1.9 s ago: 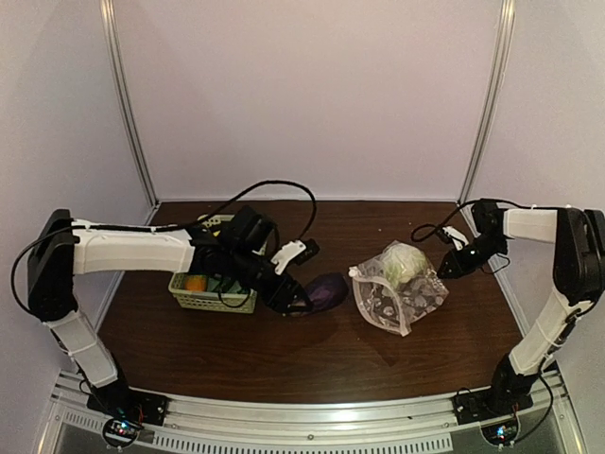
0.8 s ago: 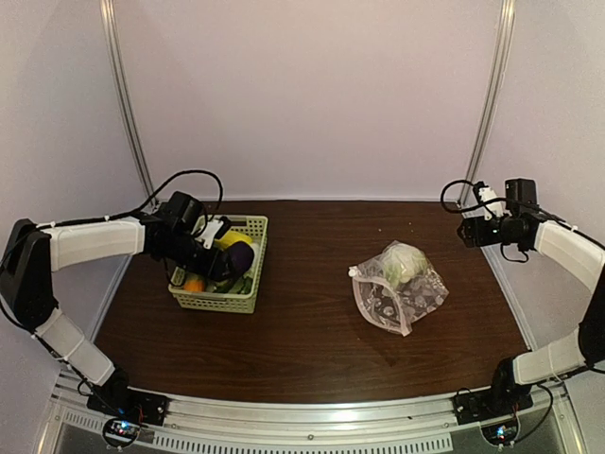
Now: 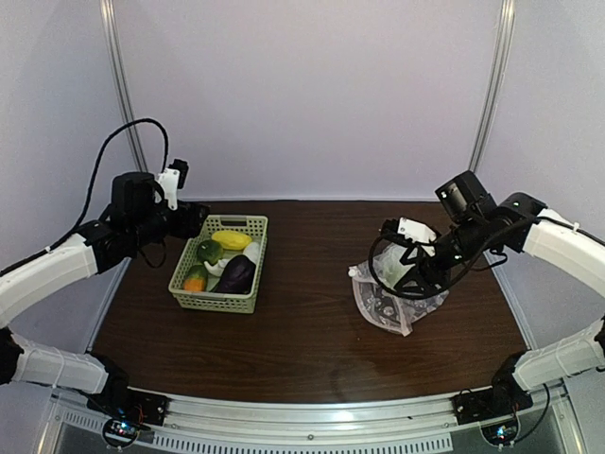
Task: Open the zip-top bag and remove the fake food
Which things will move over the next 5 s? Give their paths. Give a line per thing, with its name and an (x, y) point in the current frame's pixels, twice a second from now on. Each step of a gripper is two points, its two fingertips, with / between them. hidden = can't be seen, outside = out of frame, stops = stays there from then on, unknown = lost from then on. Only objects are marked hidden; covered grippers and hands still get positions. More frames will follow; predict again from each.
clear zip-top bag: (399, 288) (391, 286) (380, 283) (369, 279) (352, 285) (344, 294) (339, 300) (324, 305) (321, 305) (323, 305) (329, 303)
white cauliflower with green leaves: (403, 265) (394, 271) (382, 279) (369, 288) (350, 296) (347, 299) (345, 299) (337, 301) (335, 302) (336, 302) (340, 302)
left gripper: (199, 230)/(209, 209) (255, 247)/(265, 229) (307, 256)/(312, 243) (359, 265)/(358, 258) (366, 274)/(366, 267) (346, 286)/(349, 276) (331, 295)/(335, 283) (315, 303)/(318, 289) (309, 306)/(311, 291) (310, 304)/(312, 289) (316, 298)/(319, 285)
right gripper: (396, 288)/(421, 298) (385, 282)/(404, 290) (375, 263)/(387, 269) (365, 244)/(371, 249) (356, 239)/(360, 244) (347, 252)/(351, 257) (353, 251)/(356, 256) (361, 259)/(363, 263) (349, 278)/(352, 282) (341, 290)/(344, 294) (346, 286)/(350, 290)

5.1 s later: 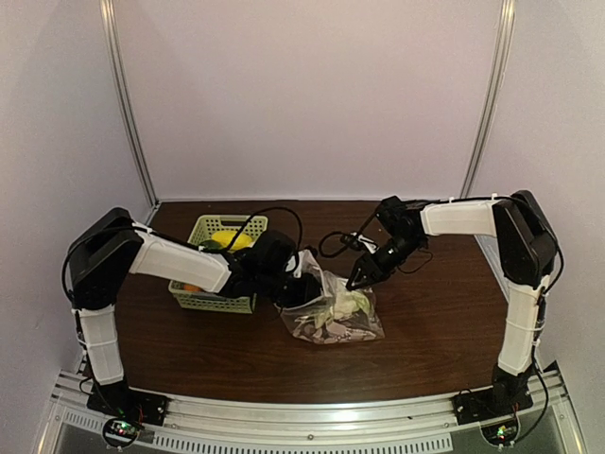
clear zip-top bag: (330, 303) (339, 299) (348, 296) (351, 297) (354, 296) (355, 291) (357, 284) (359, 273) (357, 264) (351, 269) (349, 276)
white cauliflower with green leaves: (341, 302) (349, 299) (356, 297) (360, 295) (363, 293) (363, 291) (361, 287) (355, 281) (344, 272) (341, 275) (339, 276)
left gripper: (318, 297)/(320, 284) (326, 296)/(328, 287) (336, 298)/(337, 293) (338, 304)/(344, 295) (337, 304)/(346, 291) (331, 298)/(339, 283) (327, 291)/(335, 277) (324, 283)/(331, 270) (316, 276)/(322, 265) (312, 282)/(315, 269) (309, 286)/(309, 274)
right gripper: (347, 286)/(351, 289) (359, 282)/(363, 286) (372, 277)/(375, 281) (372, 277)/(376, 281) (373, 276)/(377, 280) (375, 274)/(379, 277) (381, 269)/(385, 273) (389, 263)/(393, 266) (393, 257)/(396, 261) (396, 266)/(399, 271) (390, 289)/(397, 294)

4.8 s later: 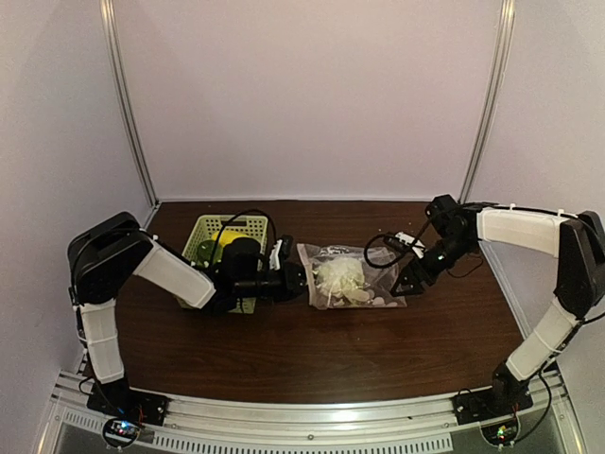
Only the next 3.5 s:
clear zip-top bag: (350, 277) (348, 275) (366, 269) (376, 262) stops
white cauliflower with green leaves: (339, 278) (339, 272) (334, 282) (307, 264) (258, 242) (215, 239) (206, 262) (204, 265)
left gripper: (307, 288)/(308, 276) (311, 281)/(311, 270) (313, 286)/(314, 281) (290, 263)/(291, 259) (244, 245)/(246, 237) (208, 251)/(213, 238) (206, 270)/(216, 256) (207, 259)/(223, 234)
right gripper: (390, 291)/(396, 296) (389, 287)/(398, 290) (412, 274)/(423, 282) (420, 269)/(433, 277) (416, 261)/(434, 270) (415, 255)/(436, 265) (414, 258)/(436, 268) (418, 243)/(439, 254)

